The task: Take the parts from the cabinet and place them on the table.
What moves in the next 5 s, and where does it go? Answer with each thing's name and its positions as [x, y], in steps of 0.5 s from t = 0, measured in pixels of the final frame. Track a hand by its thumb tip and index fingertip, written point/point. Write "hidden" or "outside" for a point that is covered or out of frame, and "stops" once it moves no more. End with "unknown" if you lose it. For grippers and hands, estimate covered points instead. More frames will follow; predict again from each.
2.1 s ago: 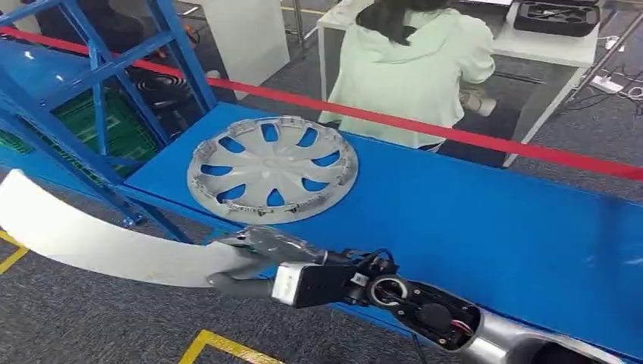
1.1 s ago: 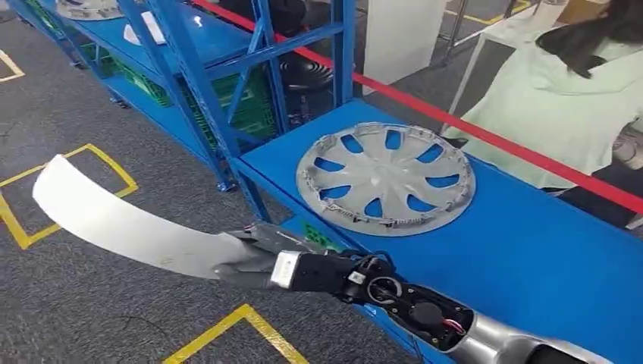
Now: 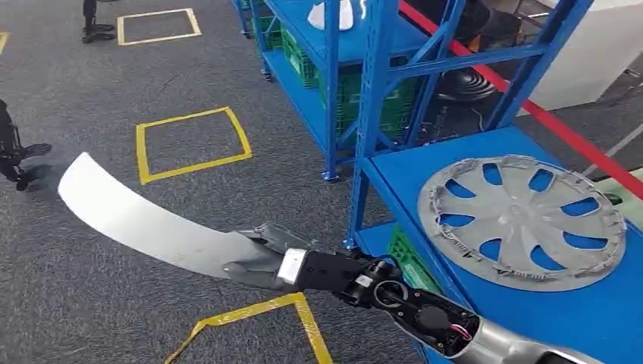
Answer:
white curved plastic panel: [150, 224] [157, 221] [153, 219] [151, 218] [159, 215] [167, 213] [167, 215] [162, 216] [161, 218] [171, 215] [173, 212]
five-fingered robot hand: [222, 267]/[222, 235] [228, 264]/[228, 232] [225, 261]/[225, 229] [223, 259]/[225, 227] [228, 257]/[231, 225] [233, 254]/[237, 223] [233, 257]/[237, 224] [230, 257]/[233, 225] [229, 258]/[231, 226] [236, 258]/[239, 226] [237, 256]/[241, 224]

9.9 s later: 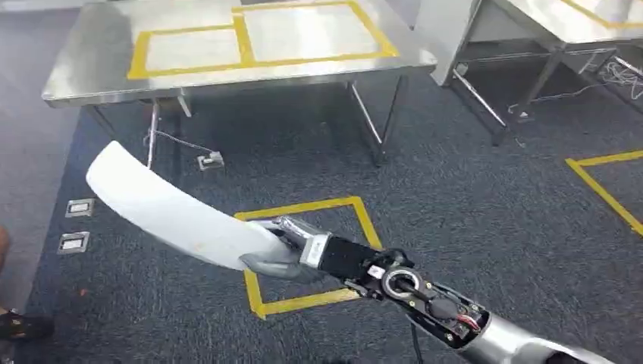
white curved plastic panel: [172, 215] [159, 218] [177, 216] [163, 215] [171, 210] [180, 205] [189, 203] [173, 203] [146, 195] [119, 187] [117, 183]
five-fingered robot hand: [239, 257]/[242, 224] [229, 260]/[232, 226] [240, 260]/[243, 226] [230, 259]/[233, 225] [236, 256]/[240, 222] [242, 252]/[249, 219] [249, 251]/[256, 217] [236, 249]/[242, 216] [211, 236]/[217, 203] [186, 222]/[193, 190] [181, 216]/[189, 185]
seated person's hand: outside outside outside outside outside [242, 10]/[249, 14] [253, 11]/[260, 15] outside outside [241, 12]/[248, 15] [257, 12]/[262, 16]

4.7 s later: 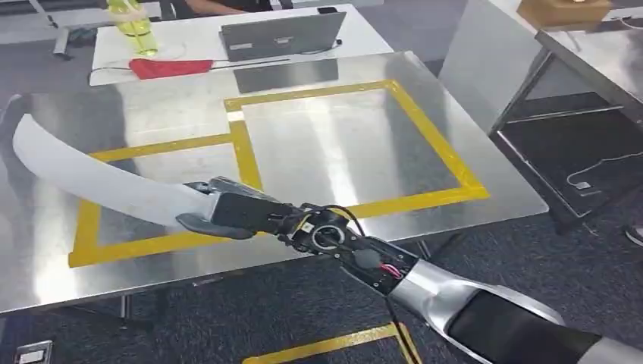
white curved plastic panel: [109, 184] [123, 183] [138, 181] [139, 173] [154, 165] [190, 174] [197, 204] [205, 213] [214, 216] [192, 219] [170, 222]
five-fingered robot hand: [176, 217]/[183, 185] [185, 216]/[192, 184] [194, 215]/[202, 183] [193, 205]/[202, 175] [191, 189]/[199, 163] [211, 194]/[224, 172] [217, 196]/[224, 169] [223, 183]/[217, 152] [230, 166]/[210, 134] [255, 186]/[220, 139] [280, 205]/[231, 144]
seated person's hand: [241, 12]/[248, 15] [268, 12]/[272, 17] [295, 13]/[295, 18] [308, 12]/[309, 17] [320, 11]/[324, 15] [328, 10]/[335, 14] [325, 11]/[331, 14] [327, 11]/[334, 15] [332, 11]/[339, 15] [315, 15]/[322, 20] [298, 20]/[305, 24]

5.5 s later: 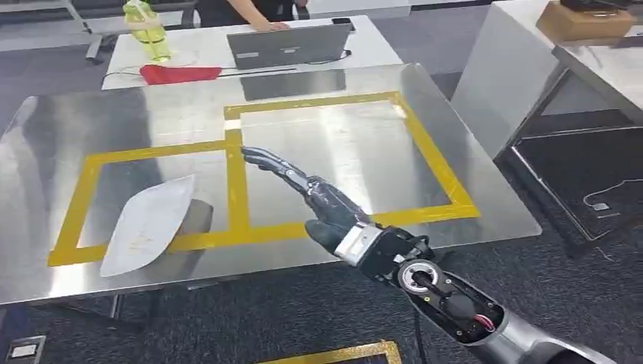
white curved plastic panel: [148, 225] [129, 215] [103, 202] [72, 207] [58, 210] [41, 215] [24, 220] [7, 224] hidden hidden hidden
five-fingered robot hand: [305, 225]/[241, 150] [294, 226]/[229, 151] [302, 225]/[240, 150] [291, 226]/[229, 153] [311, 226]/[254, 151] [314, 224]/[258, 151] [312, 222]/[256, 151] [311, 220]/[254, 152] [319, 220]/[265, 157] [329, 220]/[281, 163] [339, 221]/[296, 169]
standing person's hand: outside outside outside outside outside outside outside [498, 8]/[480, 3] [452, 12]/[432, 8] [393, 16]/[372, 14] [335, 21]/[312, 20]
seated person's hand: [281, 24]/[288, 29] [241, 21]/[248, 25] [193, 16]/[198, 20] [138, 12]/[143, 17] [109, 18]/[113, 23] outside outside outside outside outside outside

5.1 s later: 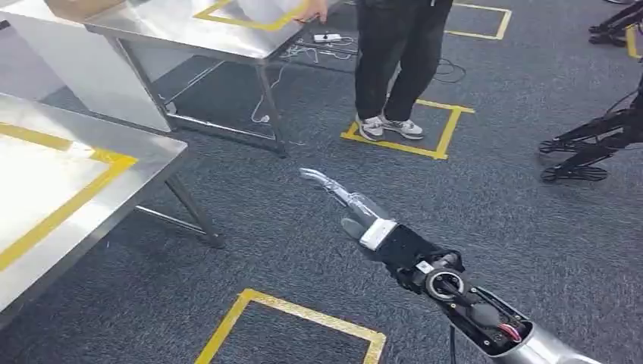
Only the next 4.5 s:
five-fingered robot hand: [342, 221]/[299, 170] [337, 222]/[295, 169] [346, 220]/[306, 168] [375, 200]/[349, 164] [438, 235]/[432, 207] [476, 295]/[475, 270] [476, 350]/[472, 335] [458, 352]/[454, 338] [462, 358]/[458, 344] [454, 356]/[450, 342]
standing person's hand: [323, 22]/[300, 21] [272, 29]/[246, 26] [332, 27]/[316, 31] [404, 18]/[398, 27] [421, 10]/[417, 20] [372, 15]/[365, 24] [335, 14]/[330, 23] [133, 36]/[129, 47] [104, 58]/[99, 70] outside

